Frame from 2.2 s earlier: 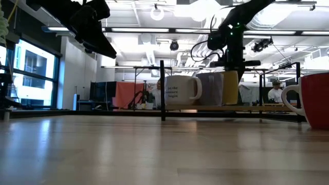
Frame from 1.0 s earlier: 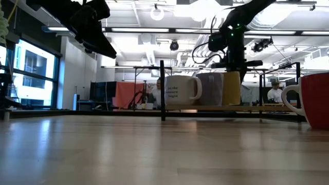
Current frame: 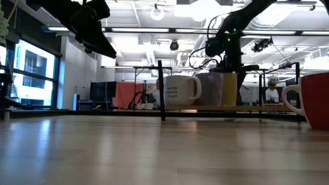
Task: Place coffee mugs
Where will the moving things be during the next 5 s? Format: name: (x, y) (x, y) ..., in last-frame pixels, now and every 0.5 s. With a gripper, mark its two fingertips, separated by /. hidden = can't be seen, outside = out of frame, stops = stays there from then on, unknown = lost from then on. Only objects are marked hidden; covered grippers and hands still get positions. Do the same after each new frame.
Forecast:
robot's left gripper: (116, 57)/(116, 54) (116, 57)/(116, 54) (116, 57)/(116, 54) (116, 57)/(116, 54) (116, 57)/(116, 54) (116, 57)/(116, 54) (119, 54)/(120, 51) (128, 41)/(129, 38) stops
robot's right gripper: (233, 97)/(236, 96) (233, 96)/(236, 96) (232, 96)/(236, 96) (231, 97)/(238, 96) (228, 82)/(235, 82) (231, 55)/(237, 55) (260, 46)/(264, 49) (271, 57)/(274, 63) (293, 57)/(294, 63) (307, 66)/(304, 69) (319, 87)/(315, 88)

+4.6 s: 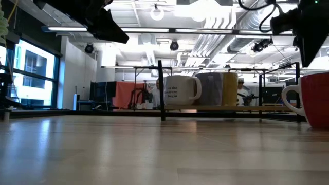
red mug with white handle: (323, 100) (323, 100) (323, 100) (320, 100) (300, 100) (291, 99) (284, 98) (270, 80) (250, 45) (251, 44) (253, 63)
robot's left gripper: (128, 41)/(129, 39) (128, 41)/(129, 39) (127, 41)/(129, 39) (127, 42)/(129, 39) (127, 42)/(128, 40) (127, 42)/(128, 40) (127, 42)/(128, 40) (127, 42)/(128, 40) (127, 42)/(128, 40) (124, 47)/(125, 46) (124, 48)/(125, 46)
robot's right gripper: (308, 72)/(306, 75) (313, 88)/(309, 89) (314, 97)/(312, 97) (306, 108)/(304, 107) (280, 106)/(280, 107) (284, 123)/(284, 122) (275, 119)/(275, 119) (268, 102)/(268, 102) (249, 61)/(250, 61) (256, 52)/(256, 52) (263, 69)/(264, 69)

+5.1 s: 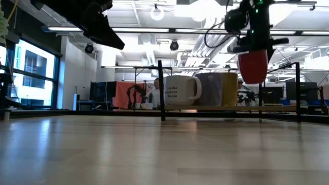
red mug with white handle: (253, 67) (253, 77) (252, 82) (253, 83) (254, 83) (255, 82) (255, 81) (255, 80) (255, 79) (252, 79) (251, 85)
robot's right gripper: (262, 75)/(263, 75) (262, 85)/(263, 85) (261, 91)/(261, 91) (262, 92)/(262, 92) (263, 93)/(263, 93) (261, 92)/(261, 92) (262, 92)/(263, 92) (261, 92)/(261, 92) (266, 91)/(267, 91) (264, 91)/(264, 91) (264, 97)/(265, 97)

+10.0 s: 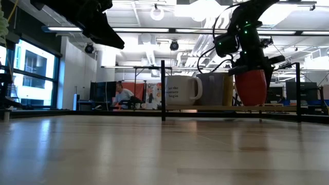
robot's right gripper: (263, 98)/(267, 97) (262, 98)/(267, 96) (258, 97)/(266, 94) (261, 93)/(270, 90) (255, 79)/(264, 76) (241, 56)/(249, 57) (245, 63)/(250, 62) (244, 75)/(246, 74) (244, 77)/(245, 77) (248, 83)/(250, 82) (251, 84)/(253, 83)

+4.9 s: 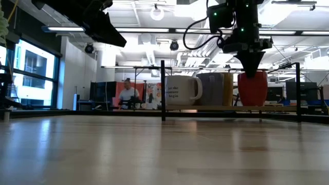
robot's left gripper: (125, 45)/(127, 43) (125, 45)/(127, 43) (125, 45)/(127, 43) (125, 45)/(127, 43) (125, 45)/(127, 43) (125, 45)/(127, 43) (125, 45)/(127, 43) (125, 45)/(127, 43) (125, 45)/(126, 43) (127, 43)/(128, 41) (130, 37)/(132, 34)
robot's right gripper: (250, 84)/(252, 83) (251, 84)/(253, 83) (250, 85)/(252, 85) (247, 87)/(249, 87) (247, 89)/(249, 88) (256, 87)/(258, 86) (257, 87)/(259, 86) (255, 87)/(257, 86) (259, 81)/(259, 81) (264, 26)/(264, 29) (259, 4)/(259, 7)

